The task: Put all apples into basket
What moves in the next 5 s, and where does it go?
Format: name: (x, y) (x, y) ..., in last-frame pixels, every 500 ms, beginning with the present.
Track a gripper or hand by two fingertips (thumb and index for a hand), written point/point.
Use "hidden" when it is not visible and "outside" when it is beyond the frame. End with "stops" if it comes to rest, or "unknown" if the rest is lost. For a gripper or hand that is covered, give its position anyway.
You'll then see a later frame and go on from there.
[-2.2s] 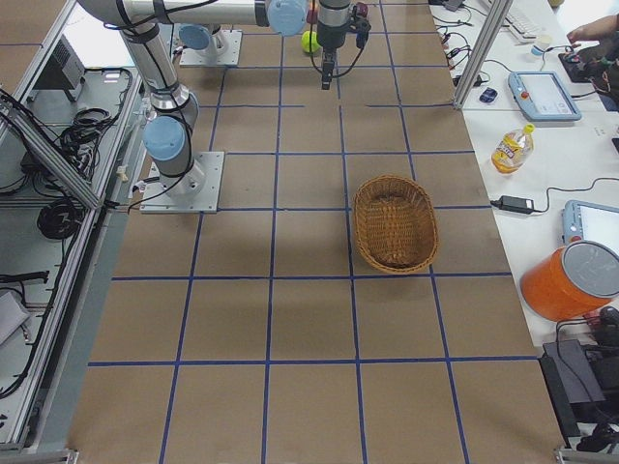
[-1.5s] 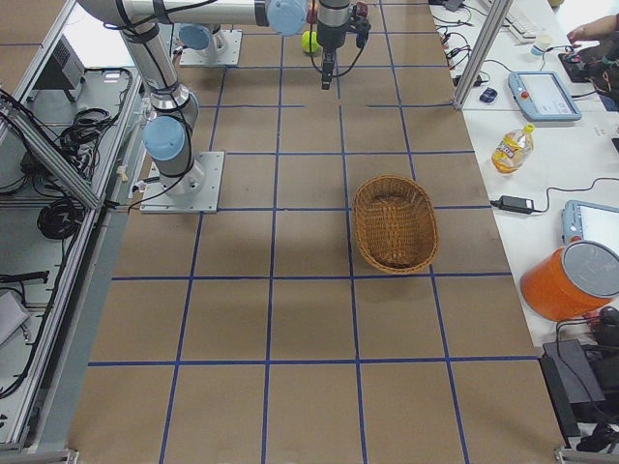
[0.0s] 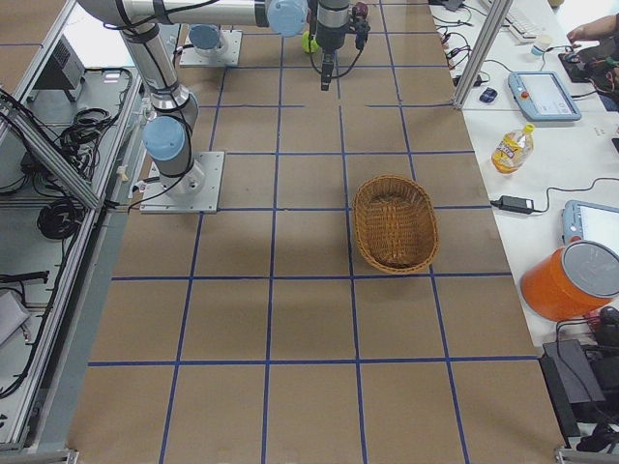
green apple: (310, 42) (310, 42) hidden hidden (340, 78) (339, 86) (337, 94) stops
robot's left gripper: (312, 25)/(310, 38) (311, 33)/(310, 45) (313, 35)/(312, 45) (327, 27)/(329, 36) (337, 58)/(342, 65) (336, 83)/(340, 91) (336, 84)/(341, 93) (347, 58)/(353, 66) (342, 13)/(345, 24) outside outside/(316, 6)
robot's right gripper: (327, 70)/(325, 90) (327, 70)/(325, 90) (327, 70)/(325, 89) (327, 70)/(325, 89) (327, 70)/(325, 90) (328, 73)/(326, 92) (333, 76)/(331, 95) (337, 76)/(335, 94) (342, 73)/(340, 90) (345, 72)/(343, 88) (344, 79)/(345, 94)

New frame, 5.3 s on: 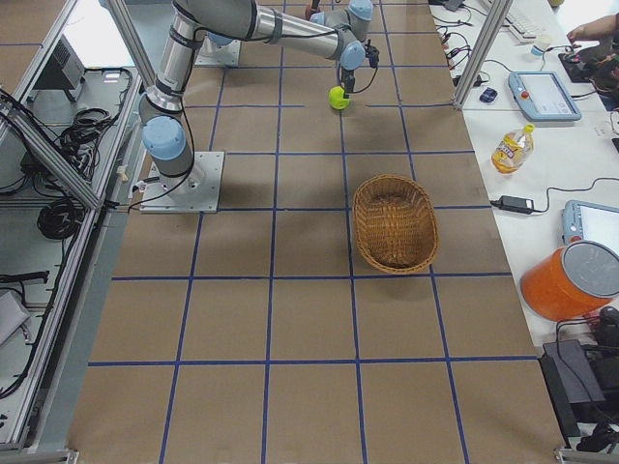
green apple: (339, 98) (339, 98) (339, 97) (353, 114) (370, 137) (388, 160) (397, 201) (401, 236) (399, 243) (397, 251) (396, 254)
red apple: (312, 14) (312, 14) (312, 14) (317, 20) (322, 29) (328, 38) (335, 66) (341, 91) (341, 93) stops
robot's left gripper: (315, 4)/(313, 14) (314, 8)/(310, 17) (314, 6)/(311, 16) (316, 10)/(314, 18) (318, 14)/(318, 21) (326, 28)/(329, 36) (338, 65)/(343, 74) (340, 87)/(346, 96) (342, 70)/(351, 80) (345, 24)/(351, 33) outside/(347, 2)
robot's right gripper: (343, 82)/(345, 97) (341, 88)/(344, 102) (340, 91)/(342, 104) (346, 83)/(347, 95) (369, 92)/(370, 106) (390, 140)/(394, 156) (400, 196)/(408, 214) (402, 231)/(410, 249) (400, 232)/(409, 255) (396, 201)/(404, 224) (385, 120)/(389, 140)

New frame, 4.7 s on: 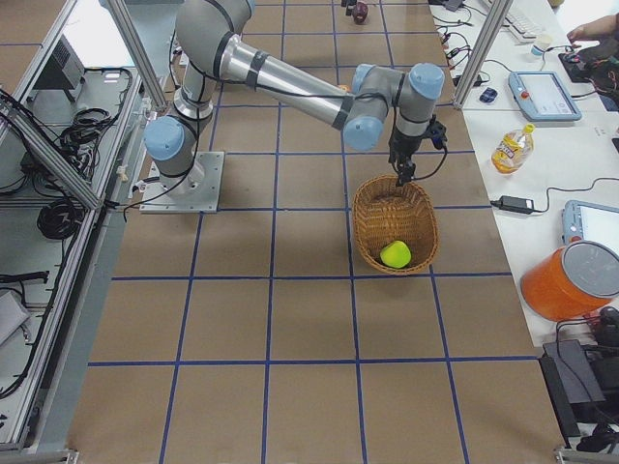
red apple: (342, 97) (342, 97) (342, 97) (342, 97) (342, 97) (342, 97) (346, 95) (356, 91) (373, 131) (391, 172) (400, 205)
dark purple-red apple: (360, 13) hidden hidden hidden hidden hidden hidden hidden hidden (340, 90) (340, 93)
robot's left gripper: (344, 8)/(348, 16) outside/(347, 0) outside/(354, 6) (360, 1)/(356, 13) (362, 3)/(358, 15) (361, 2)/(357, 14) (364, 6)/(361, 17) (366, 19)/(365, 29) (359, 51)/(361, 63) (344, 76)/(346, 89) (337, 86)/(339, 100)
robot's right gripper: (392, 163)/(399, 185) (374, 91)/(375, 109) (357, 72)/(354, 87) (351, 73)/(347, 87) (345, 80)/(341, 94) (342, 87)/(338, 101) (343, 90)/(340, 102) (355, 84)/(352, 97) (377, 101)/(376, 116) (394, 158)/(396, 176) (401, 201)/(406, 220)

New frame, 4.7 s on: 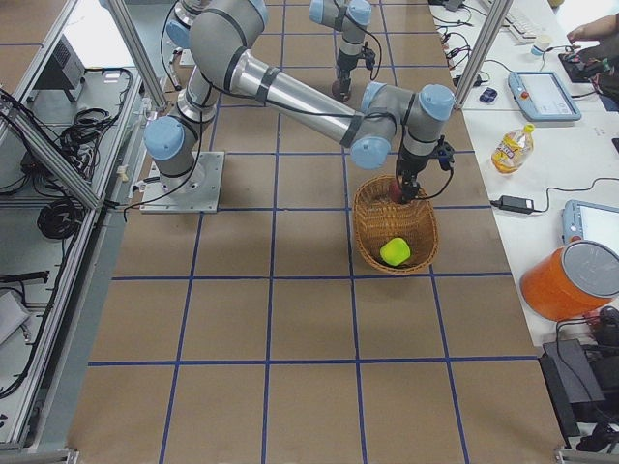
red apple: (399, 190) (401, 217) (401, 223) stops
human hand: (575, 41)/(568, 38) (575, 41)/(568, 38) (575, 41)/(568, 38) (579, 42)/(571, 42) (596, 36)/(590, 35) (614, 28)/(609, 24) stops
robot's left gripper: (339, 82)/(341, 96) (338, 82)/(341, 96) (339, 45)/(342, 59) (328, 13)/(331, 26) outside/(325, 11) outside/(330, 1) stops
robot's right gripper: (398, 182)/(402, 201) (399, 210)/(404, 230) (396, 210)/(401, 234) (391, 177)/(393, 200) (376, 102)/(374, 121) (357, 74)/(353, 89) (350, 71)/(346, 86) (345, 76)/(342, 90) (344, 80)/(341, 95) stops

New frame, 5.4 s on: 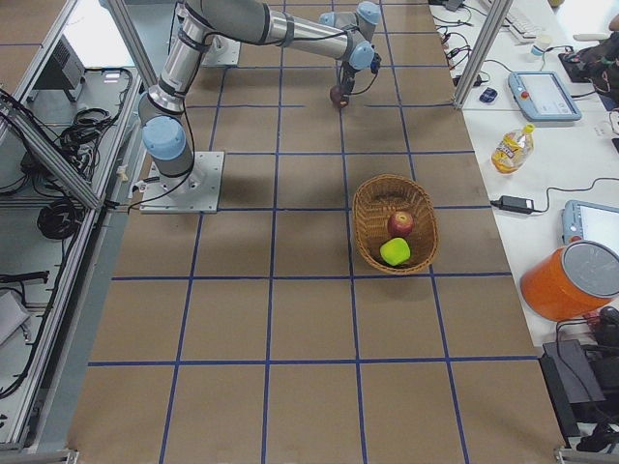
dark purple-red apple: (339, 96) (344, 93) (349, 90) (361, 108) (380, 149) (386, 175) (380, 190) (375, 205) stops
robot's right gripper: (343, 86)/(343, 100) (340, 89)/(341, 102) (345, 85)/(345, 98) (370, 82)/(368, 98) (392, 135)/(391, 153) (389, 177)/(387, 197) (385, 186)/(383, 207) (389, 174)/(388, 196) (379, 122)/(378, 142) (355, 82)/(353, 102) (321, 78)/(319, 98)

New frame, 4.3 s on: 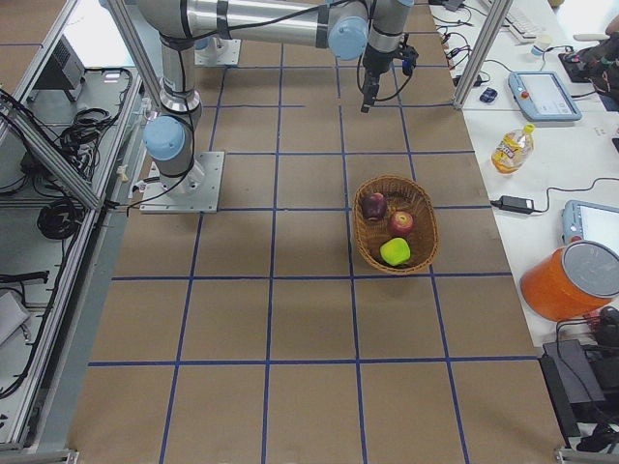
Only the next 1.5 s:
robot's right gripper: (365, 92)/(364, 111) (332, 76)/(329, 95) (319, 78)/(317, 97) (319, 73)/(316, 91)

